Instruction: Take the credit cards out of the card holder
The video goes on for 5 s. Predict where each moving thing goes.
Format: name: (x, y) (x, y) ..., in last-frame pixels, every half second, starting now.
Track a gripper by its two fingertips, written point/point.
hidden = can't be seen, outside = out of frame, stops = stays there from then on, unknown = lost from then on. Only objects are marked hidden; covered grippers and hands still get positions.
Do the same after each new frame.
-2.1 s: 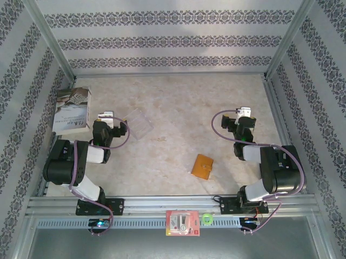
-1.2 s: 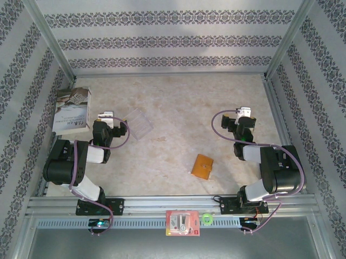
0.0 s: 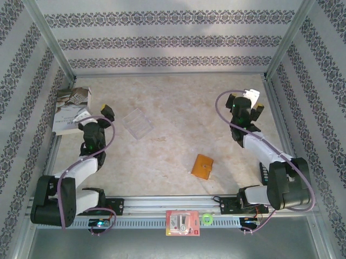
clear plastic card stand: (138, 124) (140, 123) (143, 122) (152, 125) (170, 133) (171, 133) (170, 133) (176, 124) stops
robot's left gripper: (88, 115)/(104, 106) (104, 115)/(110, 105) (124, 124)/(131, 117) (144, 112)/(149, 108) (162, 125)/(167, 122) (152, 118)/(160, 113) (147, 123)/(157, 118) (146, 124)/(156, 119) (145, 125)/(156, 120) (145, 126)/(158, 120) (147, 129)/(157, 123)
robot's right gripper: (237, 96)/(257, 104) (215, 105)/(231, 113) (200, 109)/(216, 114) (193, 113)/(208, 117) (181, 120)/(192, 124) (180, 123)/(186, 125) (181, 127)/(184, 128) (186, 115)/(186, 115) (182, 115)/(186, 115) (188, 118)/(199, 120) (204, 157)/(213, 160)

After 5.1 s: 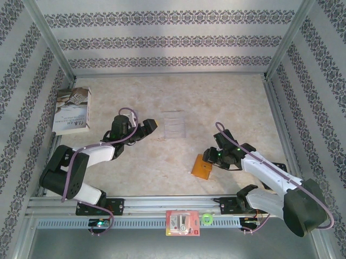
orange card holder: (202, 167) (200, 162) (198, 158) (187, 142) (172, 129) (164, 126) (160, 125) stops
robot's left gripper: (149, 129)/(157, 124) (153, 131)/(159, 126) (154, 132)/(161, 126) (163, 129)/(167, 125) (163, 122)/(164, 121) (161, 118)/(161, 118) (157, 117)/(158, 117) (154, 121)/(155, 121) (153, 120)/(154, 120) (154, 121)/(155, 121) (156, 121)/(157, 121)
robot's right gripper: (205, 158)/(213, 162) (207, 161)/(214, 165) (206, 157)/(206, 157) (191, 135)/(191, 135) (175, 119)/(175, 119) (170, 114)/(171, 114) (170, 120)/(180, 119) (156, 129)/(167, 125) (158, 125)/(165, 123) (163, 122)/(163, 122) (178, 122)/(179, 122)

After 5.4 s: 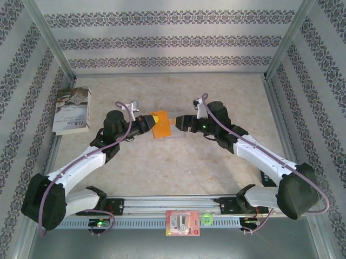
orange card holder: (161, 125) (161, 124) (161, 125) (164, 137) (173, 158) (169, 157) (166, 156) (170, 156) (175, 156) stops
robot's left gripper: (157, 119)/(157, 119) (157, 117)/(158, 117) (156, 119)/(157, 119) (162, 134)/(162, 133) (161, 153)/(167, 151) (155, 152)/(163, 149) (148, 147)/(158, 145) (152, 151)/(160, 150) (158, 151)/(164, 151) (161, 152)/(168, 152) (162, 152)/(170, 152)
robot's right gripper: (175, 121)/(185, 120) (167, 119)/(176, 119) (167, 122)/(173, 122) (173, 136)/(173, 136) (182, 153)/(182, 153) (177, 154)/(177, 154) (171, 150)/(172, 150) (197, 157)/(197, 157) (198, 156)/(198, 156) (195, 155)/(203, 156) (187, 148)/(192, 147)

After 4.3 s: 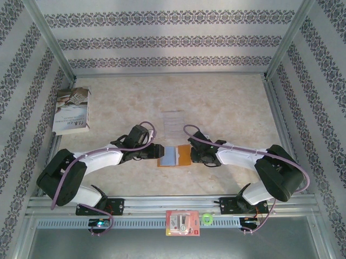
robot's left gripper: (157, 153)/(164, 153) (162, 152)/(170, 152) (161, 151)/(169, 152) (159, 154)/(166, 154) (158, 153)/(164, 153) (153, 146)/(161, 146) (137, 141)/(148, 140) (134, 145)/(145, 143) (134, 146)/(145, 144) (136, 147)/(147, 146) (145, 149)/(153, 148)
robot's right gripper: (196, 156)/(200, 156) (197, 148)/(205, 148) (181, 153)/(183, 153) (186, 156)/(186, 156) (186, 156)/(186, 156) (181, 155)/(190, 155) (167, 156)/(178, 151) (168, 160)/(179, 153) (168, 162)/(179, 155) (168, 160)/(175, 156) (173, 156)/(173, 156)

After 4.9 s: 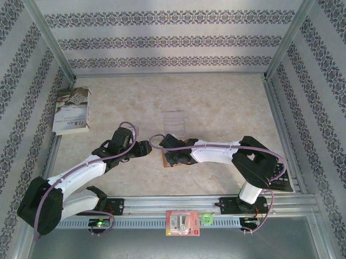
robot's left gripper: (142, 148)/(151, 147) (161, 153)/(161, 153) (167, 156)/(167, 156) (167, 158)/(168, 158) stops
robot's right gripper: (172, 157)/(174, 156) (173, 156)/(173, 155) (171, 155)/(171, 155) (174, 155)/(179, 154) (192, 155)/(202, 155) (181, 146)/(187, 146) (190, 160)/(191, 160) (175, 151)/(178, 151) (177, 153)/(180, 154) stops

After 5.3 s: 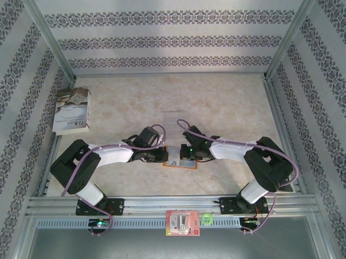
orange card holder: (181, 158) (181, 158) (182, 158) (183, 158) (184, 158) (185, 159) (185, 158) (186, 160) (187, 163) (186, 166) (185, 166)
robot's left gripper: (168, 159)/(168, 159) (164, 152)/(169, 152) (164, 150)/(172, 152) (166, 154)/(174, 156) (167, 155)/(176, 158) (167, 152)/(176, 156) (171, 153)/(177, 156) (171, 153)/(176, 155) (171, 159)/(175, 160) (168, 162)/(174, 164) (159, 157)/(168, 160)
robot's right gripper: (182, 156)/(182, 156) (181, 152)/(184, 152) (191, 155)/(193, 155) (186, 153)/(188, 153) (190, 152)/(195, 152) (184, 154)/(191, 154) (187, 153)/(196, 154) (183, 158)/(187, 158) (185, 159)/(187, 159) (187, 156)/(191, 156) (180, 166)/(188, 165)

